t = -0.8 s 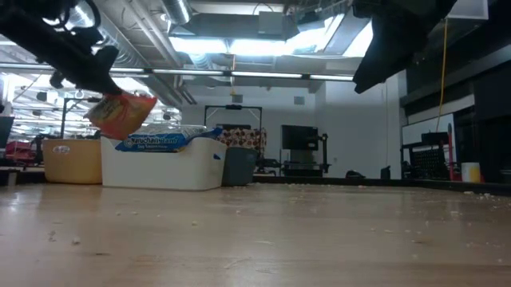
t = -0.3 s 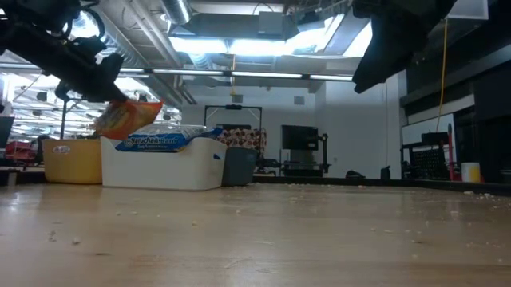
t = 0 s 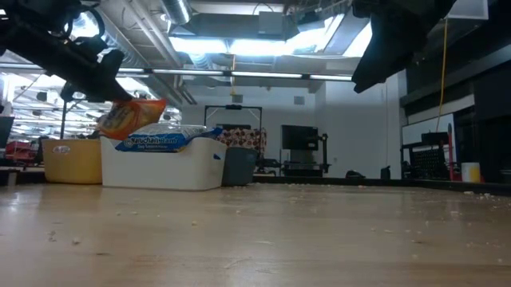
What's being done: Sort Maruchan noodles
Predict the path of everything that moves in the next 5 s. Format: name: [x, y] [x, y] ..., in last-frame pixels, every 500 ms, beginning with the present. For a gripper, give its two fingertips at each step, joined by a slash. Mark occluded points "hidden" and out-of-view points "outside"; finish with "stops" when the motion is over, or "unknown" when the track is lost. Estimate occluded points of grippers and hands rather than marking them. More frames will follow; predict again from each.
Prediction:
orange ramen packet: [131, 119] [132, 123] [133, 128] [132, 136] [132, 140] stops
robot's left gripper: [131, 100]/[131, 100] [131, 103]/[132, 103] [131, 110]/[131, 109] [125, 109]/[130, 107] [150, 78]/[153, 74] outside outside [157, 37]/[156, 31] [139, 44]/[138, 38] [141, 50]/[137, 43] [140, 50]/[137, 44]
robot's right gripper: [353, 81]/[357, 90] [353, 81]/[357, 90] [353, 81]/[357, 90] [357, 84]/[360, 92] [356, 83]/[360, 92] [329, 40]/[330, 54] outside outside/[386, 19] [393, 36]/[387, 62] [394, 85]/[389, 107] [397, 97]/[391, 115]

